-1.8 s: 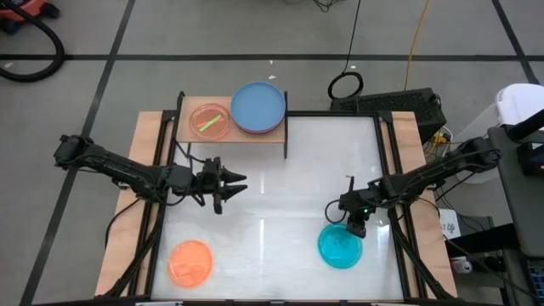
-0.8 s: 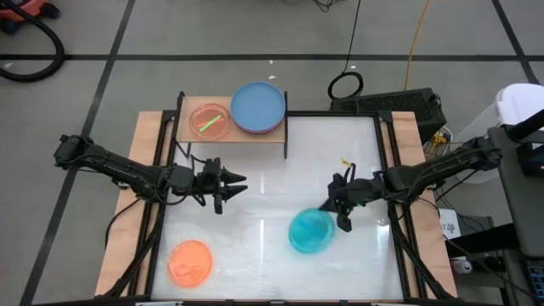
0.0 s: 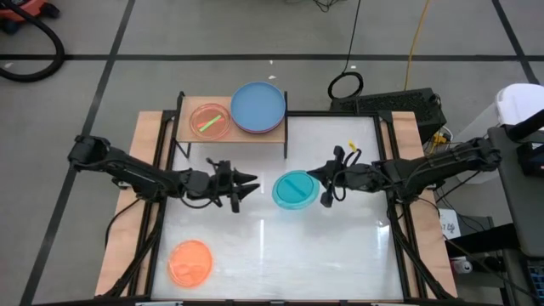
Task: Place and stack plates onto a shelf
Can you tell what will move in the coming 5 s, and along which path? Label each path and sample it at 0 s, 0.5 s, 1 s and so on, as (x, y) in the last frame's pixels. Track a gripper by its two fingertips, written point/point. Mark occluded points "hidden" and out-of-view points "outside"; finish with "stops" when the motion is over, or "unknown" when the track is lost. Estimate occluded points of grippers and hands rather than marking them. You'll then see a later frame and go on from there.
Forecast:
translucent teal plate: (296, 190) (297, 183) (298, 179) (298, 178) (296, 177) (291, 176) stops
robot's left gripper: (258, 178)/(260, 185) (270, 178)/(274, 186) (269, 173)/(275, 179) (274, 171)/(279, 177) (276, 170)/(279, 173) (276, 171)/(276, 172) (275, 171)/(278, 175) (267, 163)/(271, 167) stops
robot's right gripper: (307, 171)/(307, 171) (308, 162)/(308, 162) (309, 160)/(309, 160) (309, 160)/(309, 160) (302, 159)/(302, 159) (299, 160)/(299, 160) (300, 159)/(300, 159) stops

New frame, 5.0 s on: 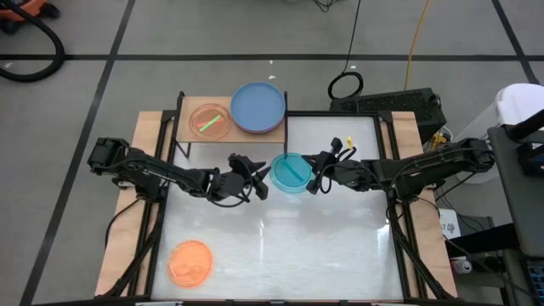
translucent teal plate: (292, 173) (292, 173) (290, 173) (288, 174) (287, 175) (282, 173) (263, 156) (237, 134) (210, 115) (205, 113) (210, 121)
robot's left gripper: (267, 163)/(271, 167) (267, 162)/(271, 167) (266, 163)/(270, 167) (268, 165)/(268, 165) (268, 165)/(269, 165) (267, 166)/(267, 166) (242, 146)/(242, 146) (214, 125)/(214, 125) (188, 113)/(188, 113) (183, 111)/(184, 111) (182, 109)/(186, 110)
robot's right gripper: (302, 156)/(302, 156) (302, 156)/(302, 156) (300, 158)/(300, 158) (299, 159)/(299, 159) (295, 161)/(296, 159) (296, 163)/(300, 153) (306, 174)/(309, 163) stops

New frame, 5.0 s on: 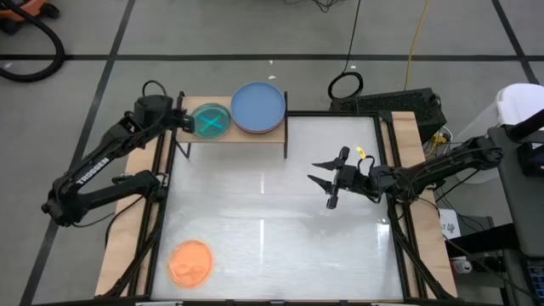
robot's left gripper: (182, 109)/(186, 110) (197, 135)/(198, 139) (213, 180)/(213, 183) (220, 218)/(220, 223) (215, 240)/(214, 244) (202, 245)/(200, 250) (208, 245)/(206, 249) (207, 237)/(205, 242) (208, 238)/(206, 243) (207, 242)/(205, 246) (206, 244)/(204, 248)

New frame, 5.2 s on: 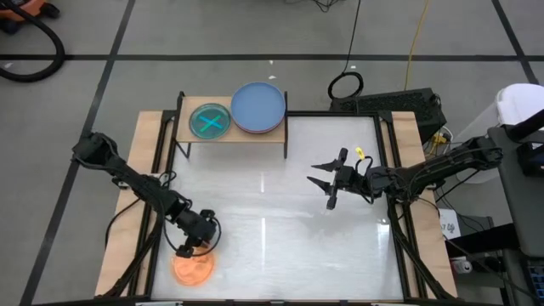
translucent orange plate: (193, 264) (205, 262) (230, 213) (209, 121) (208, 118) (204, 119) (208, 124) stops
robot's left gripper: (207, 245)/(205, 249) (212, 243)/(212, 243) (227, 196)/(227, 196) (192, 116)/(192, 116) (192, 110)/(192, 110) (183, 113)/(184, 113) (183, 106)/(191, 109) (182, 116)/(184, 122) (186, 143)/(186, 143) (208, 157)/(208, 157) (210, 172)/(210, 172)
robot's right gripper: (307, 176)/(310, 166) (307, 176)/(310, 166) (307, 176)/(310, 166) (307, 176)/(310, 166) (307, 177)/(310, 167) (307, 177)/(310, 167) (307, 177)/(310, 167) (317, 180)/(319, 169) (336, 177)/(338, 166) (338, 183)/(338, 176) (338, 171)/(338, 171)

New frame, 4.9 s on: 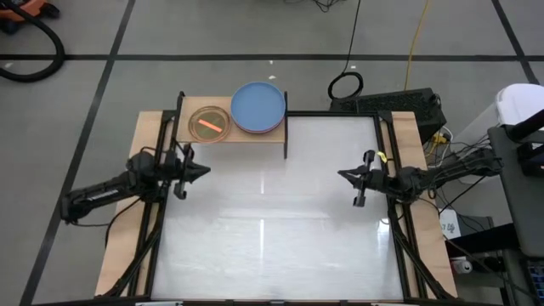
robot's right gripper: (338, 172)/(338, 172) (346, 172)/(346, 172) (352, 174)/(352, 174) (344, 181)/(344, 181) stops

